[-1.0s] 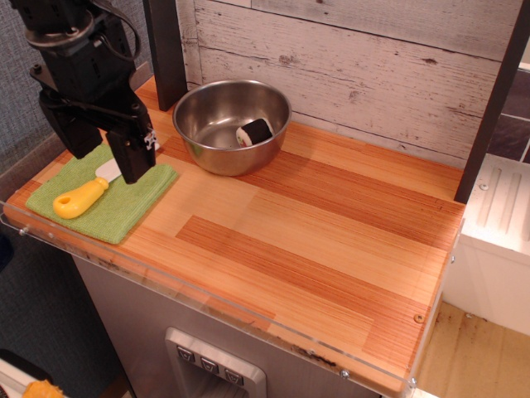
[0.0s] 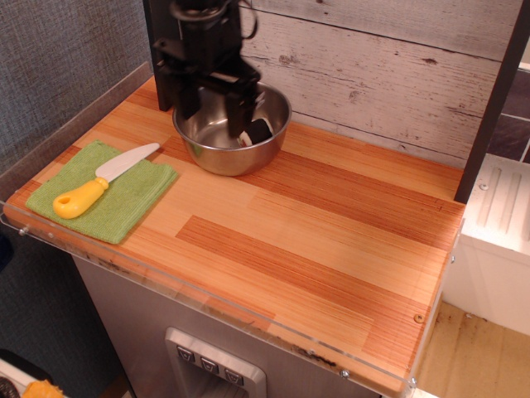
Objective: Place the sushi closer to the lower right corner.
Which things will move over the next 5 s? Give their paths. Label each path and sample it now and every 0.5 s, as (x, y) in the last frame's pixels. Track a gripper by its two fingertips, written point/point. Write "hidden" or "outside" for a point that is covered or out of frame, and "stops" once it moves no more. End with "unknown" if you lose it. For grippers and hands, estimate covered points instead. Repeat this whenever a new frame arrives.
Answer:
toy sushi roll: (254, 133) (254, 133) (253, 133) (248, 134) (231, 129) (259, 116) (308, 203) (325, 250) (341, 296) stops
black robot gripper: (190, 116)/(236, 136) (206, 116)/(252, 134) (212, 135)/(258, 151) (227, 143)/(265, 155) (217, 140)/(243, 148) (243, 129)/(275, 140) (291, 220)/(326, 234) (306, 265)/(344, 284) (320, 309)/(361, 333) (301, 254)/(365, 287) (211, 145)/(280, 180)

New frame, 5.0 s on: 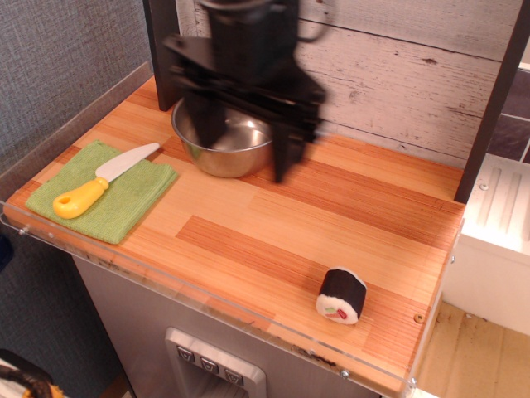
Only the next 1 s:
black robot gripper: (211, 145)/(280, 180) (150, 142)/(210, 166) (132, 153)/(191, 173)

